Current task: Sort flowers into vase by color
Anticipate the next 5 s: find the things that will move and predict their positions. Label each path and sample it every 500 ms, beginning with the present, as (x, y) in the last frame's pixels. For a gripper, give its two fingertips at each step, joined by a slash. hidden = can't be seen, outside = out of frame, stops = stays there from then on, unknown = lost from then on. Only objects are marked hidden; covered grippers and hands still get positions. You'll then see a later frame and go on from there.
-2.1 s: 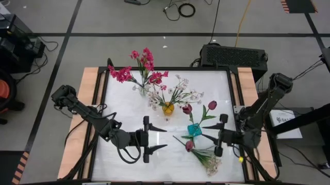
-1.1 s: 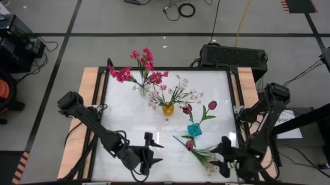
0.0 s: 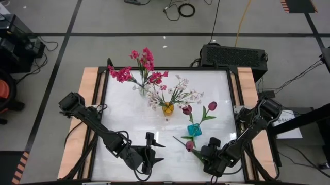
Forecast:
white flower bunch with green stem: (204, 158) (205, 160) (201, 168) (202, 167) (202, 166) (199, 166) (188, 169) (175, 177) (186, 174) (208, 166) (216, 162)
robot's left gripper: (165, 146)/(164, 158) (167, 146)/(165, 158) (168, 154)/(166, 167) (175, 157)/(172, 169) (174, 152)/(173, 159) (173, 155)/(173, 156) (159, 161)/(158, 162) (143, 168)/(143, 169) (139, 156)/(138, 157) (168, 154)/(168, 155) (176, 150)/(176, 151)
robot's right gripper: (203, 160)/(205, 152) (205, 159)/(205, 158) (204, 168)/(204, 168) (203, 165)/(203, 165) (203, 165)/(203, 165) (202, 165)/(202, 164) (204, 166)/(203, 157) (205, 157)/(203, 145) (193, 147)/(192, 133) (178, 161)/(178, 148) (179, 159)/(179, 159)

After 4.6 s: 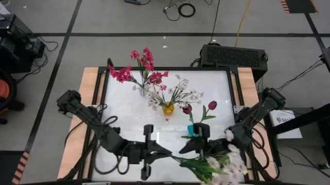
white flower bunch with green stem: (212, 164) (217, 162) (211, 157) (199, 154) (191, 146) (187, 145) (182, 144) (174, 133) (163, 119) (162, 120) (167, 113)
robot's left gripper: (172, 154)/(171, 154) (176, 150)/(176, 151) (168, 140)/(169, 156) (169, 133)/(172, 153) (175, 133)/(177, 151) (177, 133)/(179, 142) (178, 137)/(178, 137) (167, 138)/(167, 138) (164, 112)/(164, 113) (170, 128)/(170, 128) (171, 118)/(171, 118)
robot's right gripper: (180, 163)/(179, 151) (179, 158)/(179, 157) (180, 148)/(180, 148) (171, 143)/(171, 143) (167, 135)/(167, 134) (167, 132)/(167, 131) (167, 132)/(167, 131) (181, 147)/(183, 136) (191, 156)/(193, 144) (191, 151)/(194, 141) (191, 151)/(194, 141)

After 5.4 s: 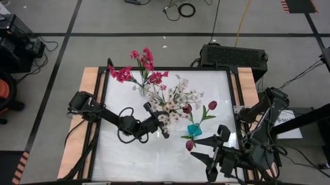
white flower bunch with green stem: (171, 107) (173, 102) (176, 97) (177, 93) (176, 93) stops
robot's left gripper: (173, 111)/(173, 111) (172, 104)/(173, 105) (174, 101)/(174, 101) (174, 100)/(174, 101) (172, 99)/(175, 102) (168, 101)/(174, 107) (154, 107)/(164, 120) (129, 119)/(133, 132) (145, 135)/(145, 136) (146, 126)/(146, 127) (145, 127)/(145, 127)
robot's right gripper: (191, 151)/(194, 141) (191, 152)/(194, 141) (191, 152)/(194, 141) (191, 152)/(194, 141) (191, 152)/(194, 141) (191, 152)/(194, 141) (191, 152)/(193, 141) (199, 133)/(201, 126) (212, 125)/(212, 125) (211, 134)/(211, 134) (212, 139)/(212, 139)

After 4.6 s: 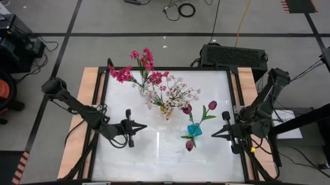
robot's left gripper: (147, 127)/(147, 127) (143, 125)/(143, 125) (141, 121)/(141, 121) (140, 121)/(140, 122) (136, 120)/(135, 120) (132, 118)/(132, 119) (131, 118)/(131, 118) (131, 119)/(131, 119) (131, 115)/(131, 115) (129, 110)/(129, 110) (130, 111)/(130, 111)
robot's right gripper: (212, 136)/(212, 136) (212, 138)/(212, 138) (212, 134)/(212, 134) (211, 133)/(211, 133) (213, 133)/(213, 133) (217, 130)/(217, 130) (215, 128)/(215, 128) (213, 124)/(213, 124) (210, 118)/(210, 118) (207, 109)/(207, 109) (207, 108)/(207, 108)

